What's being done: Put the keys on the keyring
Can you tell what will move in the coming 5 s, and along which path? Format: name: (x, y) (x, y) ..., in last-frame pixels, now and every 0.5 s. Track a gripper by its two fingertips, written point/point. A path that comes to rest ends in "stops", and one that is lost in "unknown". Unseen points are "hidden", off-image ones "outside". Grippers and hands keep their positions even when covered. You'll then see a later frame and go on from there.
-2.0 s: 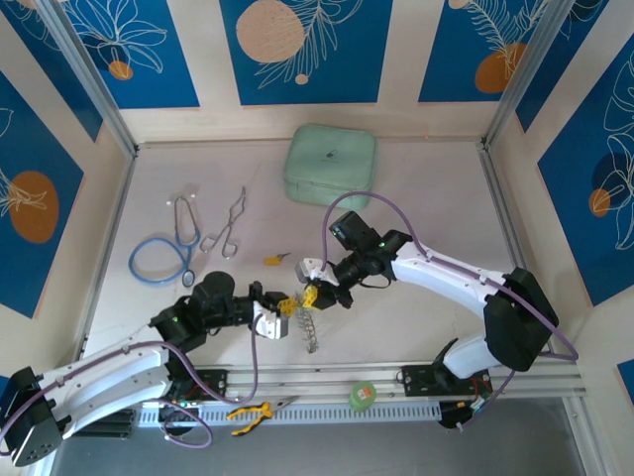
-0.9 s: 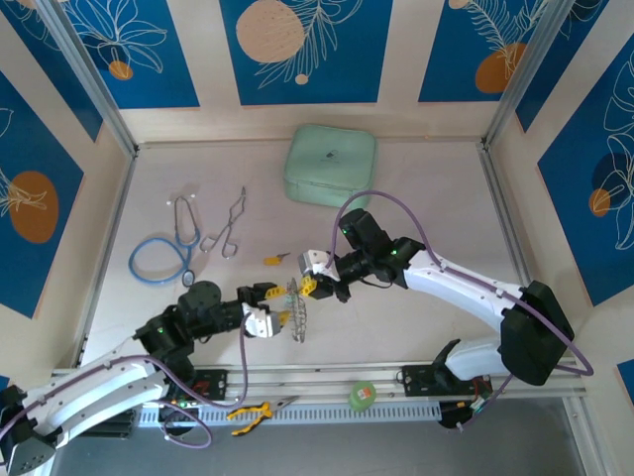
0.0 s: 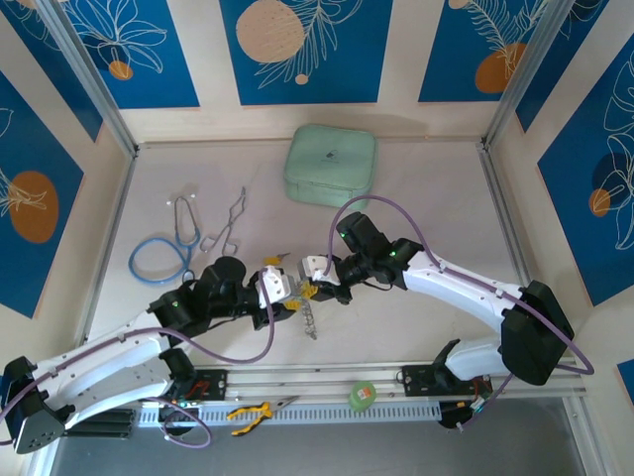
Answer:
metal keyring disc: (306, 308) (301, 311) (302, 309) (294, 295) (286, 280) (282, 271) (292, 273) (292, 270) (287, 275) (290, 278) (289, 282)
key with green tag: (304, 297) (302, 298) hidden hidden hidden hidden (287, 268) (295, 271) (293, 273) (301, 274) (297, 279)
key with red tag: (313, 335) (304, 340) (306, 337) hidden hidden (252, 287) (269, 292) (273, 293) (265, 300) (266, 292) (268, 306)
robot's left gripper: (296, 292)/(299, 303) (293, 286)/(297, 296) (297, 290)/(299, 294) (297, 291)/(297, 291) (275, 261)/(275, 261) (271, 248)/(271, 248) (284, 255)/(284, 255) (288, 260)/(288, 260) (289, 262)/(289, 262) (288, 263)/(288, 263) (282, 268)/(282, 268)
robot's right gripper: (304, 295)/(304, 294) (304, 295)/(303, 295) (302, 295)/(302, 295) (304, 296)/(303, 287) (311, 283)/(311, 272) (282, 316)/(284, 306) (298, 295)/(305, 281) (292, 286)/(300, 271) (292, 276)/(292, 276) (300, 280)/(300, 279) (308, 291)/(314, 278)

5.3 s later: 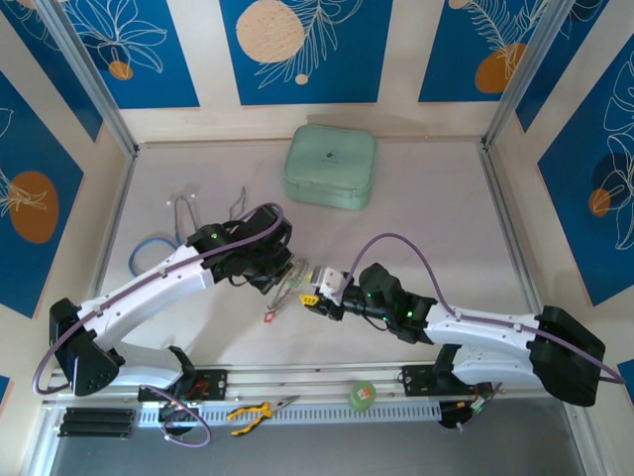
metal keyring disc: (288, 285) (288, 285) (288, 288) (292, 290) (301, 295) (312, 299) stops
key with green tag: (294, 282) (293, 281) (295, 284) (298, 286) (306, 287) (317, 290) (320, 292) (317, 287) stops
key with red tag: (269, 315) (272, 310) (270, 313) (280, 318) (295, 324) (313, 334) (318, 338) (309, 328) (319, 325) (321, 327) (313, 326)
robot's left gripper: (286, 270)/(286, 270) (288, 272)/(288, 272) (288, 272)/(288, 272) (284, 275)/(292, 263) (265, 223)/(281, 230) (301, 264)/(303, 278) (307, 274)/(307, 287) (308, 282)/(308, 282) stops
robot's right gripper: (303, 293)/(308, 279) (293, 281)/(297, 270) (293, 279)/(295, 272) (295, 274)/(295, 273) (309, 268)/(309, 268) (316, 281)/(316, 281) (316, 283)/(316, 283) (315, 284)/(315, 278) (320, 290)/(323, 276) (320, 281)/(320, 280) (319, 286)/(321, 276)

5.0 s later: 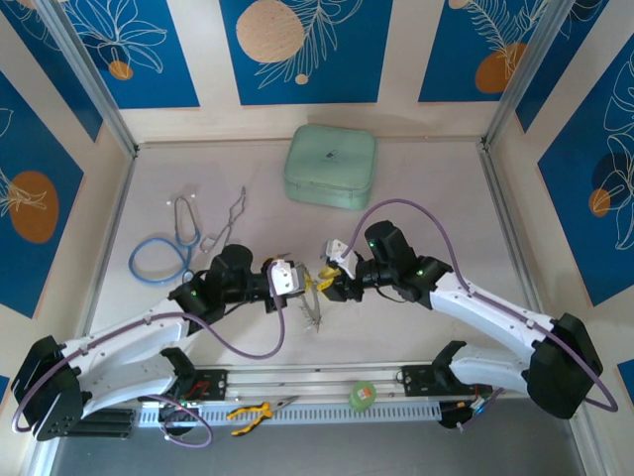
key with green tag: (315, 287) (319, 290) (323, 293) (322, 292) (318, 291) (319, 291) (322, 292) (325, 296) (322, 293) stops
key with red tag: (313, 326) (319, 327) (322, 329) (319, 335) (318, 334) (323, 332) (327, 336) (320, 337) (315, 337) (326, 331) (332, 331)

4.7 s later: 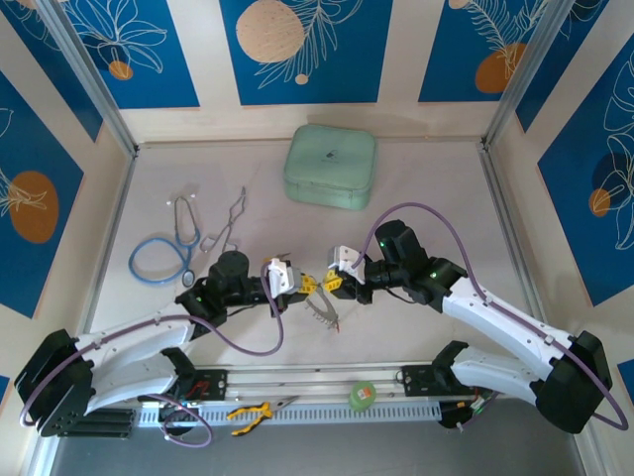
metal keyring disc: (319, 300) (315, 299) (316, 298) (323, 298) (324, 295) (325, 295) (327, 293) (329, 291) (325, 293) (321, 295) (319, 296)
key with green tag: (321, 291) (321, 291) (320, 291) (323, 286) (328, 286) (331, 287) (331, 285) (332, 282) (328, 287) stops
key with red tag: (336, 327) (328, 333) (322, 335) (336, 331) (333, 329) (328, 332) (331, 330) (336, 327) (329, 328) (329, 329) (323, 332)
robot's left gripper: (316, 286)/(316, 286) (316, 286)/(316, 286) (316, 286)/(316, 286) (319, 283)/(319, 283) (325, 280)/(325, 280) (327, 281)/(327, 281) (327, 284)/(327, 284) (319, 264)/(323, 278) (319, 278)/(319, 279) stops
robot's right gripper: (325, 286)/(326, 281) (325, 288)/(326, 280) (326, 286)/(326, 285) (326, 289)/(327, 279) (331, 280)/(333, 269) (336, 281)/(338, 269) (331, 284)/(331, 279) (331, 278)/(331, 277) (324, 279)/(324, 278) (332, 281)/(333, 269) (329, 282)/(329, 277)

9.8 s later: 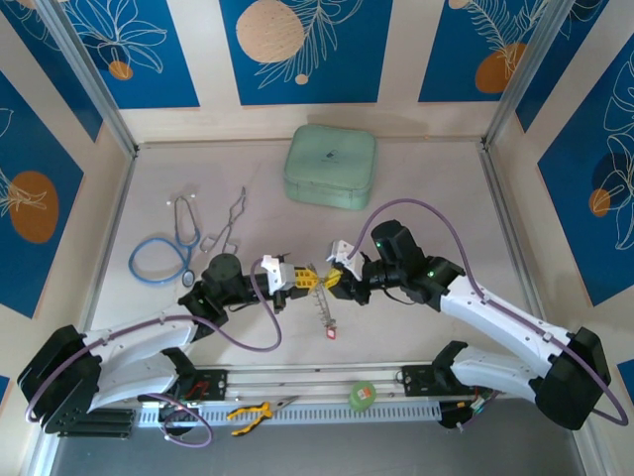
metal keyring disc: (320, 296) (319, 295) (318, 294) (315, 294) (316, 294) (316, 294) (313, 294) (285, 292) (312, 297) (339, 302) (339, 302)
key with green tag: (324, 285) (323, 285) (324, 286) (323, 287) (324, 289) (322, 289) (314, 287) (298, 298) hidden hidden hidden
key with red tag: (331, 333) (325, 333) (313, 329) (308, 329) (311, 328) (322, 323) (336, 316) (306, 297) (310, 315) (313, 333) (313, 333)
robot's left gripper: (318, 279)/(318, 279) (319, 279)/(319, 279) (320, 277)/(320, 277) (320, 277)/(320, 277) (316, 278)/(316, 278) (314, 273)/(316, 283) (251, 226)/(285, 249) (212, 214)/(253, 222) (227, 219)/(267, 228) (235, 220)/(273, 232) (234, 218)/(272, 229)
robot's right gripper: (325, 285)/(326, 281) (321, 287)/(323, 279) (326, 297)/(329, 284) (320, 292)/(322, 285) (322, 280)/(323, 280) (330, 279)/(330, 278) (306, 274)/(306, 274) (297, 272)/(297, 271) (357, 296)/(357, 296) (384, 308)/(384, 306) (385, 322)/(386, 311)

